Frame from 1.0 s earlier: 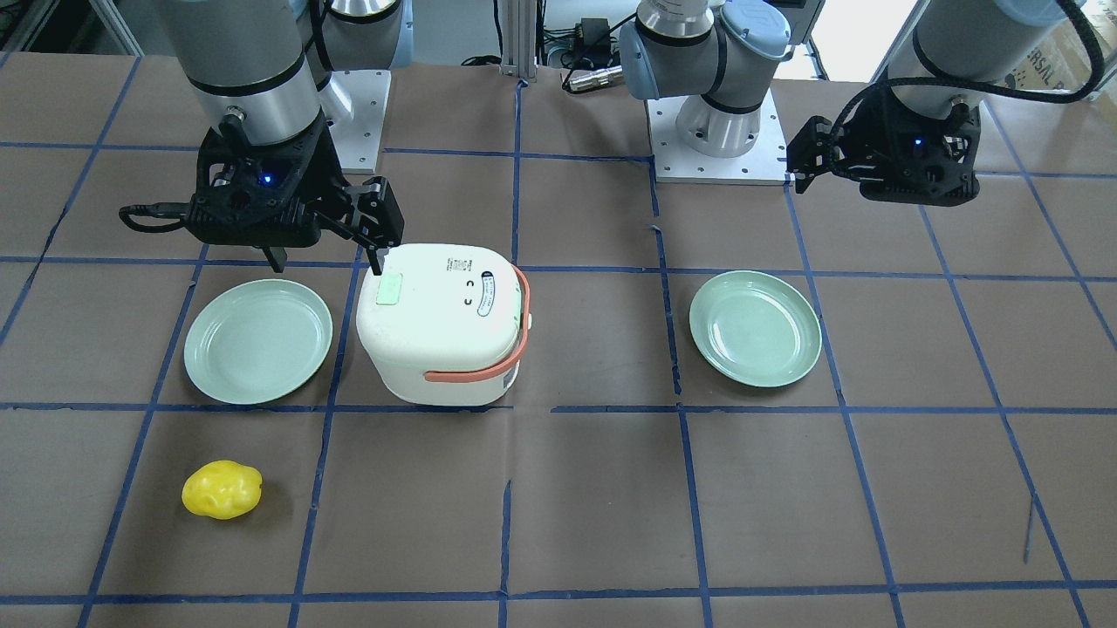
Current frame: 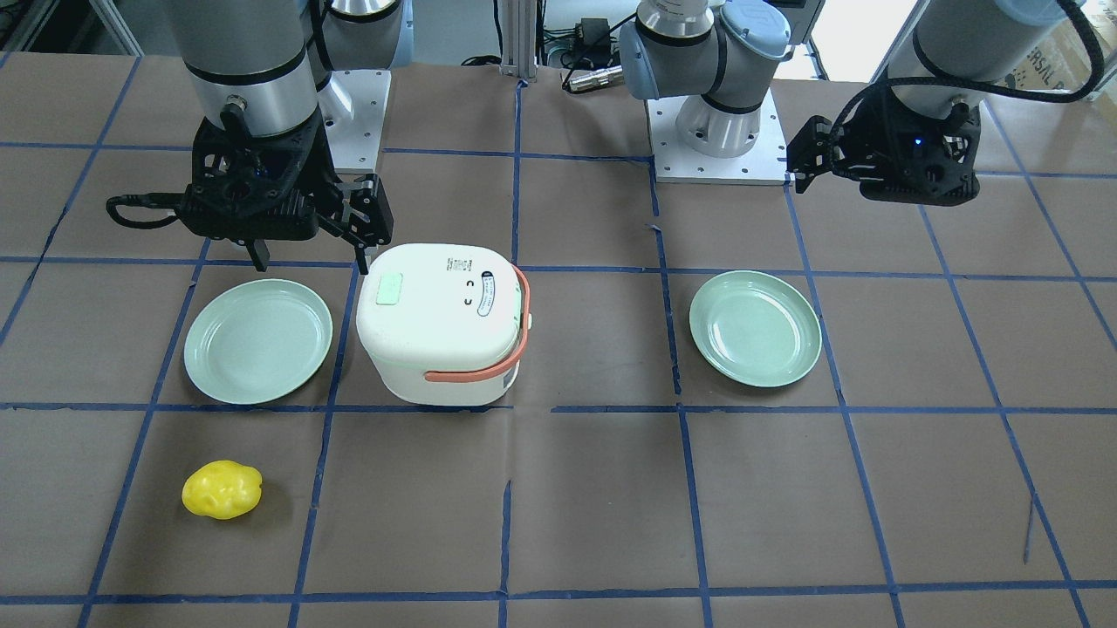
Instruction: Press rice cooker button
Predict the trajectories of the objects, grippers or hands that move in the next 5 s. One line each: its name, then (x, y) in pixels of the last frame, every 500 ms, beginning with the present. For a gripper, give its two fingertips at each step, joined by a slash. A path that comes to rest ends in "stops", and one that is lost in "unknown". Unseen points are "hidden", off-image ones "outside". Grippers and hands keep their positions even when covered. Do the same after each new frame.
white rice cooker lid: (442, 307) (442, 307) (442, 307) (442, 307) (442, 307) (442, 307) (442, 307) (441, 304) (440, 300) (471, 278) (503, 256)
robot's right gripper: (362, 268)/(269, 266) (376, 269)/(285, 270) (396, 266)/(310, 268) (392, 276)/(328, 277) (366, 287)/(365, 287) (372, 291)/(372, 291) (382, 295)/(382, 295) (386, 297)/(385, 297) (385, 294)/(380, 294) (371, 268)/(317, 266) (345, 265)/(251, 267)

